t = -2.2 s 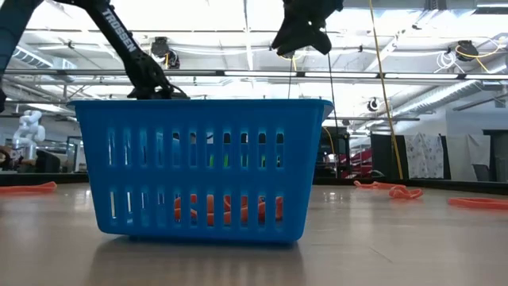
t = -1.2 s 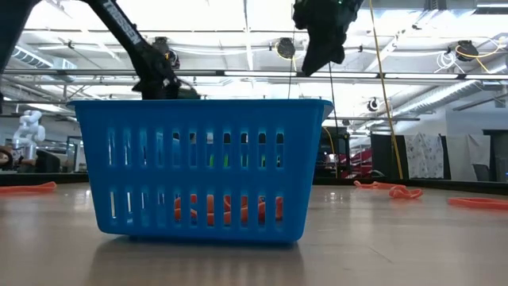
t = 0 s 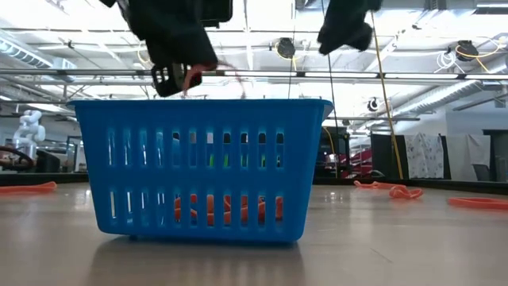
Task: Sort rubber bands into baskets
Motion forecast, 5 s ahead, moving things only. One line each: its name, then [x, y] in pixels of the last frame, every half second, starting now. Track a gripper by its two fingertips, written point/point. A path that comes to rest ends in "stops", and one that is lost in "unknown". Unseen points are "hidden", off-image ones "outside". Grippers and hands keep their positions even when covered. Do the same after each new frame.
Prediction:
blue plastic basket: [202, 168] [202, 168] [202, 168] [202, 168] [197, 168] [186, 168] [176, 168] [169, 168] stops
orange rubber band: [214, 85] [234, 115] [224, 149] [194, 186] [172, 208] [162, 208] [152, 208] [146, 208] stops
orange rubber band: [406, 192] [406, 192] [406, 192] [406, 192] [406, 192] [406, 192] [406, 192] [406, 192] [406, 192] [398, 177] [379, 138]
robot's left gripper: [209, 69]/[209, 69] [236, 102]/[236, 102] [229, 117]/[229, 103] [219, 130]/[219, 109] [189, 146]/[191, 119] [214, 136]/[219, 111] [264, 69]/[270, 49] [333, 101]/[339, 89] [394, 158]/[404, 153] [397, 191]/[414, 190] [404, 205]/[407, 205]
robot's right gripper: [321, 45]/[321, 54] outside/[365, 8] [373, 0]/[376, 15] [378, 12]/[380, 25] [365, 61]/[365, 67] [355, 96]/[355, 100] [352, 110]/[353, 113] [399, 130]/[401, 134] [407, 109]/[410, 115] [408, 109]/[411, 115] [426, 110]/[428, 116]

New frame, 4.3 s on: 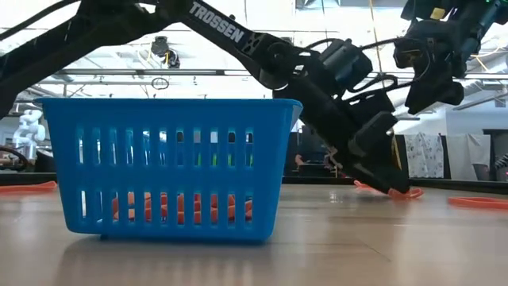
orange rubber band: [406, 192] [386, 153] [367, 115] [337, 100] [290, 121] [243, 142] [222, 184] [221, 207] stops
robot's left gripper: [392, 187]/[409, 186] [404, 203]/[417, 205] [392, 173]/[392, 172] [297, 70]/[297, 70] [212, 57]/[212, 57] [210, 141]/[210, 141] [232, 152]/[227, 152] [248, 104]/[234, 94] [271, 91]/[276, 86] [260, 137]/[262, 135] [249, 176]/[246, 177]
robot's right gripper: [408, 109]/[410, 114] [425, 112]/[427, 118] [435, 104]/[438, 112] [415, 69]/[416, 80] [395, 48]/[395, 64] [411, 3]/[409, 27] outside/[396, 18] [382, 9]/[380, 29] [342, 14]/[339, 31] [310, 69]/[312, 77] [297, 91]/[301, 97]

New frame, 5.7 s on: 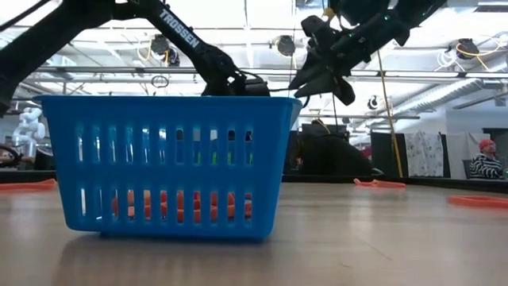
orange rubber band: hidden hidden hidden hidden hidden hidden hidden hidden hidden [233, 29] [229, 74]
robot's left gripper: [249, 180]/[243, 183] [249, 180]/[240, 182] [272, 166]/[265, 171] [272, 177]/[269, 179] [250, 180]/[246, 179] [255, 180]/[250, 180] [267, 177]/[261, 178] [265, 163]/[265, 163] [247, 115]/[247, 115] [232, 42]/[232, 42] [205, 81]/[205, 81]
robot's right gripper: [290, 91]/[294, 97] [289, 87]/[293, 94] [283, 62]/[286, 70] [287, 64]/[290, 71] [293, 59]/[295, 67] [294, 55]/[297, 63] [297, 57]/[299, 65] [300, 56]/[302, 64] [331, 39]/[332, 47] outside/[351, 13] outside

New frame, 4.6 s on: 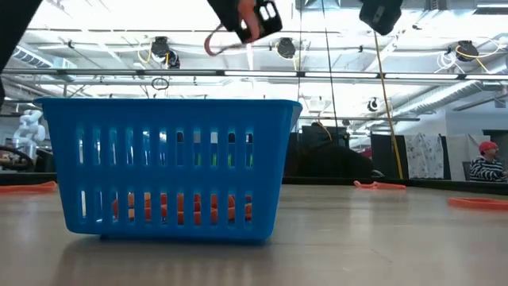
orange rubber band: [233, 29] [228, 85] [222, 142] [215, 194] stops
orange rubber band: [27, 188] [27, 188] [27, 188] [27, 188] [27, 188] [27, 188] [27, 188] [27, 188] [26, 186] hidden [217, 33]
robot's left gripper: [226, 27]/[226, 27] [209, 97]/[209, 97] [225, 128]/[219, 124] [207, 116]/[201, 104] [203, 71]/[198, 62] [137, 95]/[132, 90] [71, 163]/[63, 161] [58, 174]/[52, 174] [53, 190]/[49, 191] [96, 169]/[96, 169] [221, 57]/[221, 57]
robot's right gripper: outside/[358, 2] outside outside outside outside/[377, 3] [329, 10]/[330, 20] [303, 75]/[308, 81] [319, 104]/[323, 107] [345, 130]/[350, 131] [364, 156]/[370, 158] [369, 177]/[376, 178]

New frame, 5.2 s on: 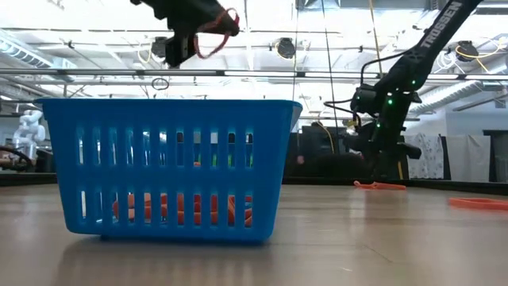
orange rubber band: [217, 33] [214, 80] [212, 126] [209, 165] [206, 175] stops
orange rubber band: [367, 185] [367, 185] [367, 185] [366, 185] [363, 175] [359, 123] [356, 71] [341, 64] [330, 66] [326, 67] [318, 70]
robot's left gripper: [236, 31]/[236, 31] [240, 47]/[240, 47] [217, 80]/[220, 68] [229, 81]/[235, 50] [270, 30]/[278, 5] outside [317, 47]/[322, 26] [321, 57]/[326, 37] [329, 56]/[333, 36] [327, 64]/[330, 52] [329, 57]/[329, 57]
robot's right gripper: [366, 179]/[373, 180] [368, 181]/[375, 182] [368, 182]/[375, 183] [370, 188]/[376, 188] [372, 187]/[372, 187] [358, 126]/[358, 126] [357, 78]/[357, 78] [338, 73]/[338, 73] [328, 76]/[328, 76] [327, 74]/[327, 74] [327, 64]/[329, 69]

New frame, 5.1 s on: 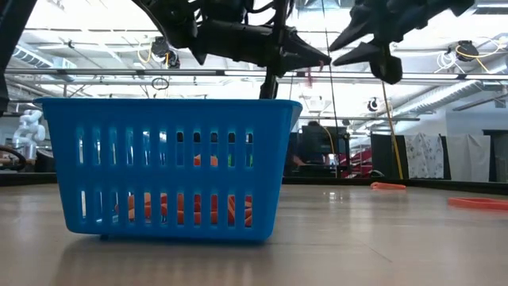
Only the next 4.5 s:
orange rubber band: [316, 71] [249, 89] [157, 113] [162, 147] [163, 167] [163, 185] stops
robot's left gripper: [331, 57]/[331, 57] [317, 47]/[317, 46] [209, 98]/[209, 98] [204, 135]/[207, 127] [212, 141]/[211, 118] [210, 103]/[206, 89] [210, 99]/[208, 106] [217, 147]/[216, 150] [214, 182]/[212, 186] [217, 182]/[215, 185]
robot's right gripper: [329, 54]/[332, 64] [361, 26]/[361, 50] [390, 63]/[386, 82] [398, 89]/[396, 108] [392, 79]/[393, 101] [382, 85]/[383, 105] [373, 87]/[380, 107] [365, 90]/[375, 108] [371, 88]/[379, 107] [372, 94]/[378, 110]

